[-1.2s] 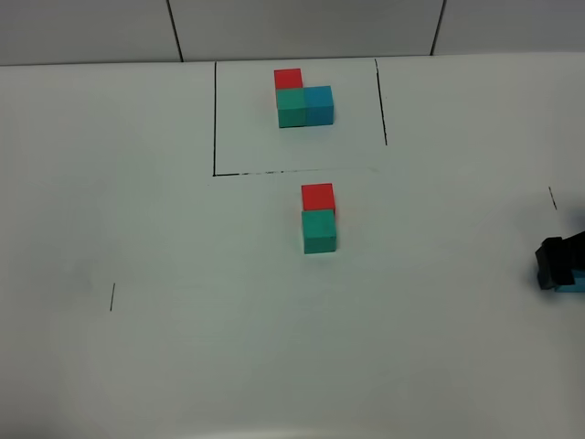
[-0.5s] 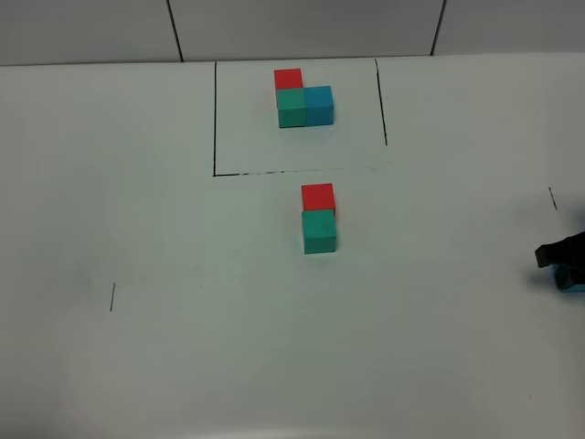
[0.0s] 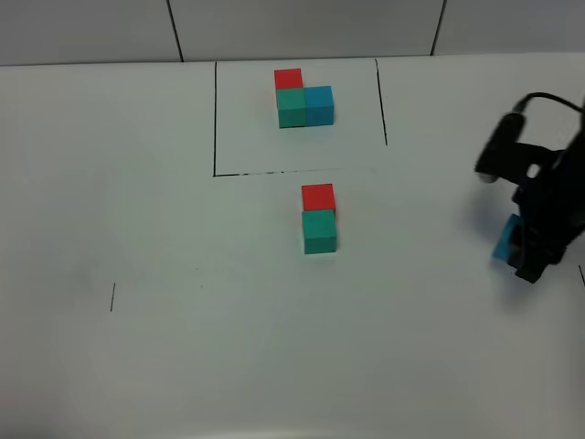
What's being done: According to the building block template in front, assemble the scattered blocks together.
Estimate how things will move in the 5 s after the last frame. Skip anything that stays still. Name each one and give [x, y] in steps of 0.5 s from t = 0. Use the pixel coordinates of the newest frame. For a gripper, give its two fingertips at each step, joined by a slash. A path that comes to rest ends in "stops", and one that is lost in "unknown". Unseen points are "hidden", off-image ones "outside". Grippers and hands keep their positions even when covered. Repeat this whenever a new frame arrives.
blue cube: [512, 241] [405, 225] [376, 226] [364, 228] [361, 227] [358, 228] [354, 229] stops
black robot gripper: [515, 262]/[525, 231] [413, 243]/[411, 213] [385, 244]/[383, 215] [372, 247]/[370, 217] [368, 246]/[367, 216] [365, 248]/[364, 217] [361, 249]/[360, 218] [360, 249]/[359, 218] [359, 249]/[358, 218] [359, 250]/[358, 218] [364, 243]/[363, 212]

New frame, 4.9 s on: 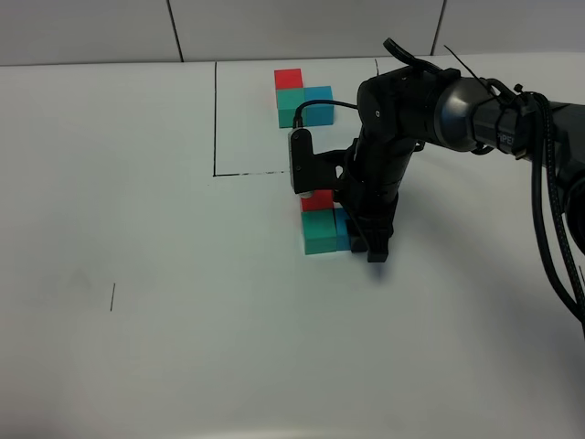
black robot gripper: [358, 250]/[357, 218] [384, 221]/[381, 195] [451, 168]/[451, 141] [547, 98]/[549, 76] outside outside outside outside outside outside outside

